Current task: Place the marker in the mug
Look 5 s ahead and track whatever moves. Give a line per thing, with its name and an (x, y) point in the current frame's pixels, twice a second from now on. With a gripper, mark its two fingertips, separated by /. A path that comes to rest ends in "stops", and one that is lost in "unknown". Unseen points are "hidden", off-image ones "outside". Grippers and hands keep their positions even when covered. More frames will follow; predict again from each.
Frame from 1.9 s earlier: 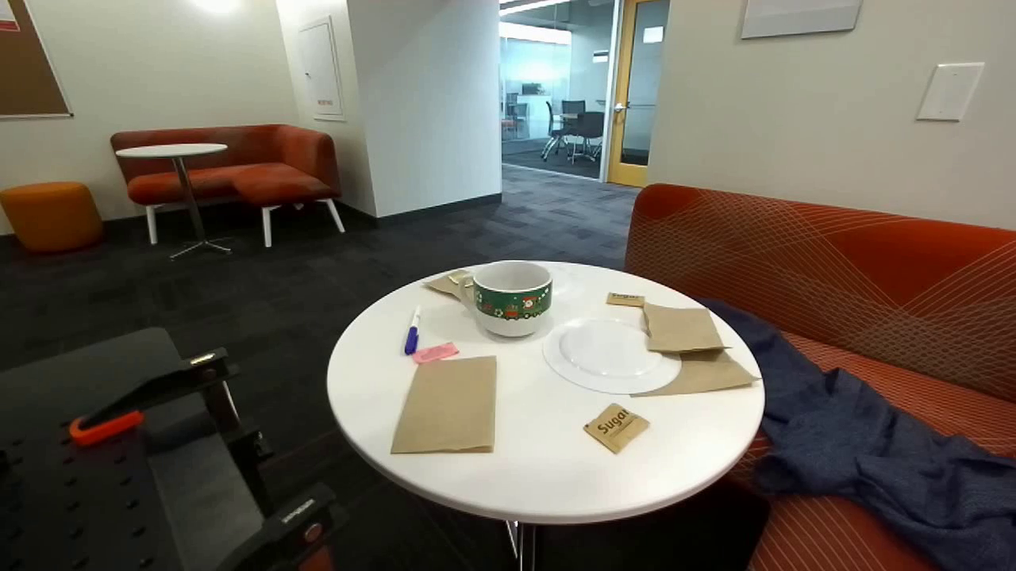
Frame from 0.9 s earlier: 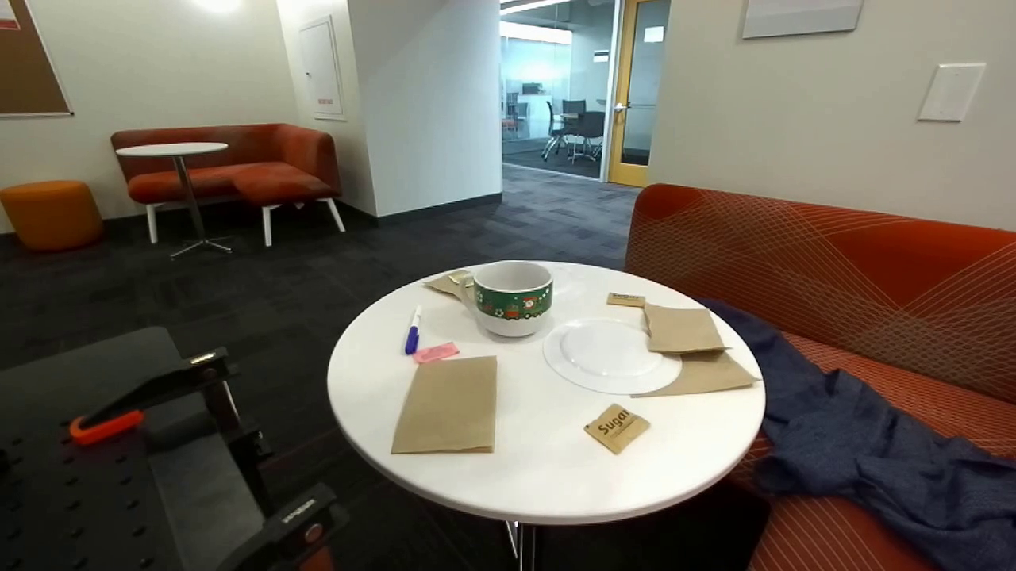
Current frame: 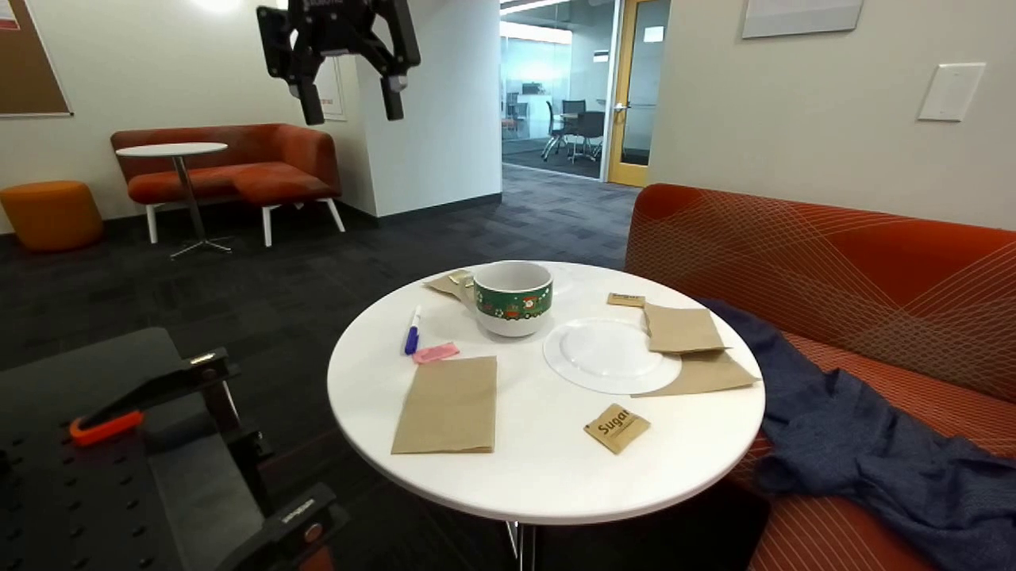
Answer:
gripper: (395, 120)/(321, 124) (413, 189)/(342, 195) (422, 234)/(357, 243) (426, 275)/(364, 284) (414, 298)/(354, 305) (416, 297)/(356, 304) (425, 299)/(365, 304) (431, 308)/(374, 312) (431, 315)/(381, 319) (428, 323)/(385, 326) (413, 330)/(403, 331)

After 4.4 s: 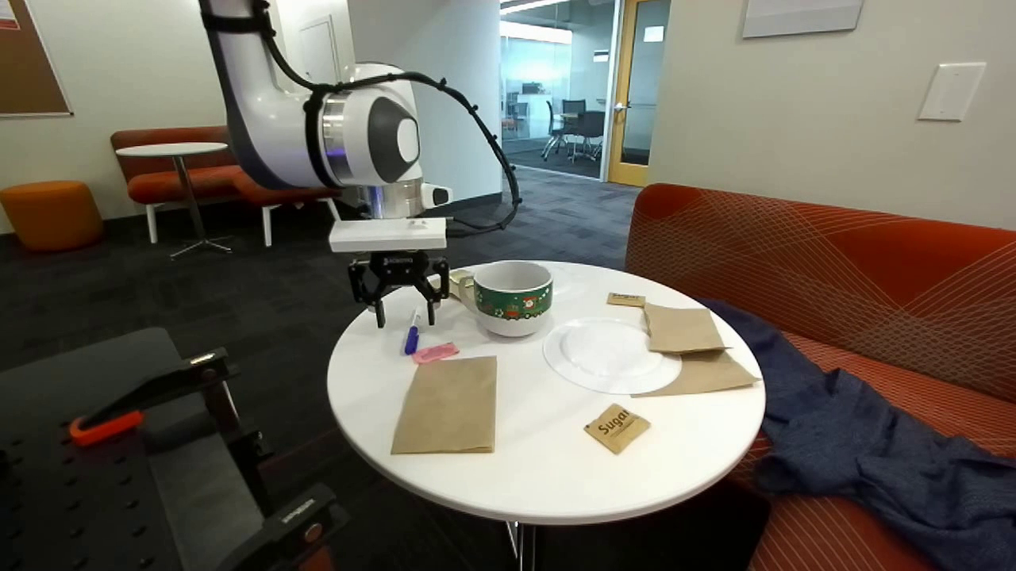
white marker with blue cap: (413, 332) (410, 331) (406, 330) (396, 284) (401, 230) (435, 198) (474, 200) (492, 215) (504, 236) (509, 259) (510, 276)
gripper: (430, 321)/(384, 324) (416, 330)/(400, 331) (412, 328)/(403, 329) (401, 288)/(392, 289) (404, 230)/(396, 231) (442, 199)/(434, 200) (482, 195)/(473, 196) (495, 207)/(486, 208) (509, 231)/(501, 232) (512, 254)/(502, 255) (525, 252)/(483, 255)

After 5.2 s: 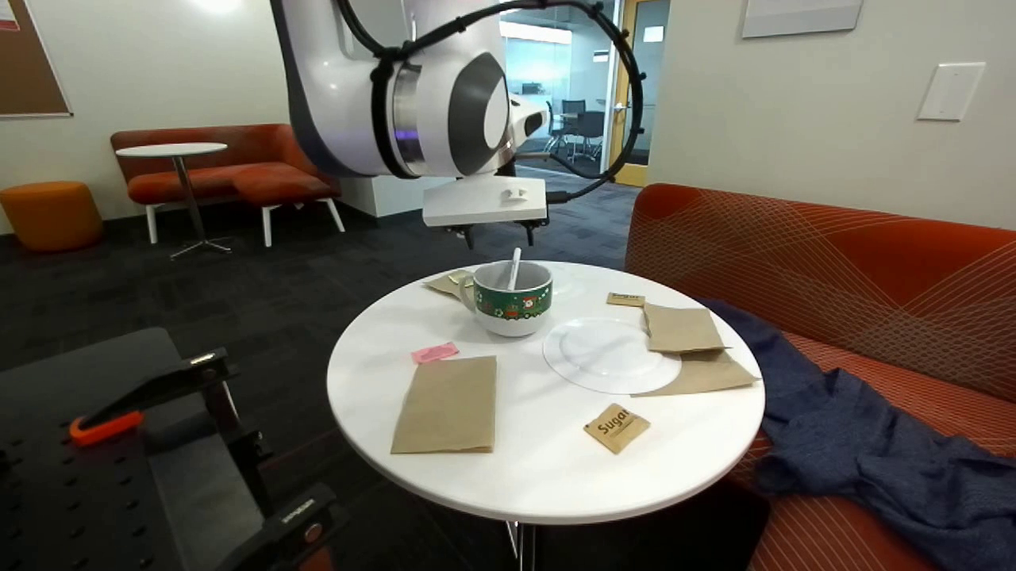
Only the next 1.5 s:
gripper: (528, 241)/(475, 245) (514, 200)/(457, 205) (471, 190)/(413, 188) (449, 179)/(394, 172)

